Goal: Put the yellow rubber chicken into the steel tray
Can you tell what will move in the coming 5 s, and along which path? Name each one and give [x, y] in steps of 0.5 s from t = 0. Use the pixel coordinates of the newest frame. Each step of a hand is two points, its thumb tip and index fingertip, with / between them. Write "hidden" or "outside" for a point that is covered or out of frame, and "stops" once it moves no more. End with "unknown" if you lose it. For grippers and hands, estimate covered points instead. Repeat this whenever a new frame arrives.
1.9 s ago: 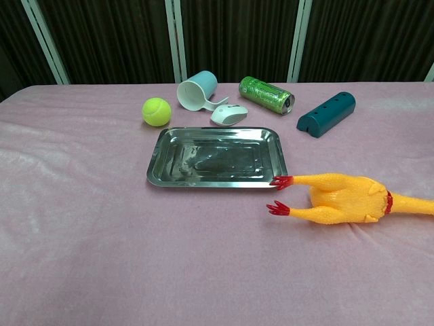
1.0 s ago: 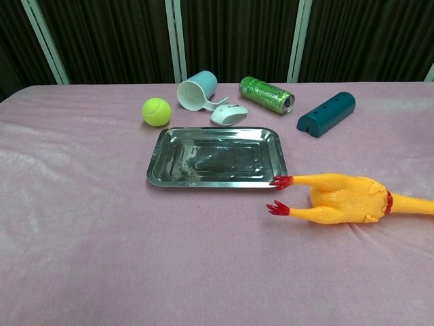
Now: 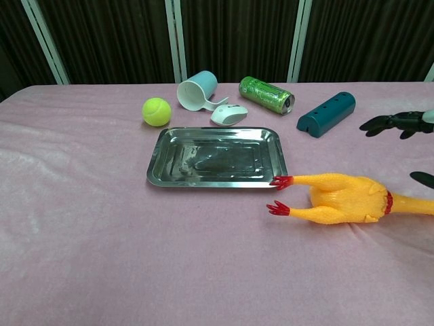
yellow rubber chicken: [361, 200] [361, 200] [361, 200] [361, 199] [363, 197] [365, 199] [353, 194] [351, 175] [338, 160] [321, 152] [300, 150]
left robot hand: outside outside outside outside outside outside outside outside outside [168, 162]/[206, 90] [231, 166]/[252, 99]
right robot hand: [411, 175]/[361, 128] [389, 201]/[340, 158] [382, 217]/[335, 173] [380, 215]/[344, 175] [385, 214]/[355, 177] [395, 210]/[381, 185] [384, 204]/[374, 180] [384, 189]/[375, 162] [369, 173]/[360, 145] [352, 164]/[342, 135] [332, 162]/[323, 132]

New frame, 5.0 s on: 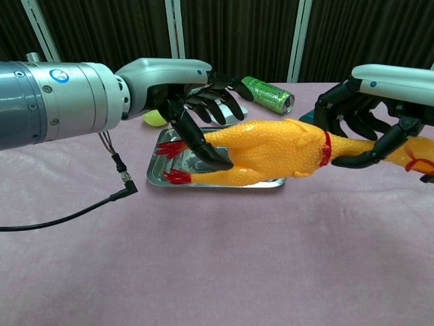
yellow rubber chicken: [300, 150] [286, 147] [286, 142] [287, 136] [291, 133] [293, 132] [294, 128] [293, 123] [296, 117] [298, 117] [307, 116]
left robot hand: [231, 166]/[252, 99] [260, 165]/[275, 104] [269, 139]/[275, 114] [272, 128]/[274, 105] [271, 119]/[271, 85] [273, 118]/[266, 75] [259, 131]/[260, 76] [262, 140]/[265, 88] [262, 124]/[261, 91] [264, 125]/[262, 91] [254, 134]/[256, 67]
right robot hand: [332, 162]/[323, 132] [317, 159]/[307, 129] [318, 154]/[311, 126] [319, 149]/[315, 122] [325, 146]/[325, 121] [327, 143]/[329, 119] [327, 138]/[330, 115] [327, 134]/[330, 110] [330, 129]/[334, 105] [333, 130]/[336, 105] [342, 128]/[344, 104]

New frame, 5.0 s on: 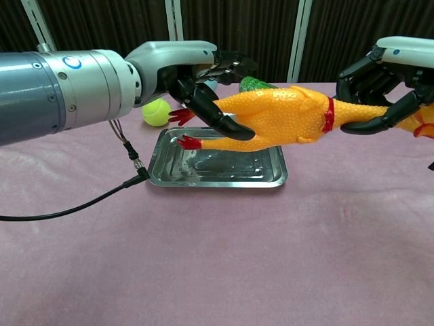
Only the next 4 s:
yellow rubber chicken: [307, 116] [293, 114] [254, 117] [234, 117] [224, 123] [221, 133] [223, 150] stops
left robot hand: [254, 134]/[256, 67] [201, 82]/[198, 11] [132, 60]/[112, 19] [95, 73]/[87, 11] [88, 82]/[97, 3] [91, 91]/[104, 12] [87, 88]/[97, 10] [69, 84]/[80, 3] outside
right robot hand: [342, 128]/[344, 104] [325, 125]/[329, 102] [285, 126]/[290, 104] [262, 124]/[266, 105] [248, 128]/[254, 111] [246, 137]/[249, 120] [256, 141]/[241, 89] [299, 108]/[288, 71] [397, 59]/[388, 41]

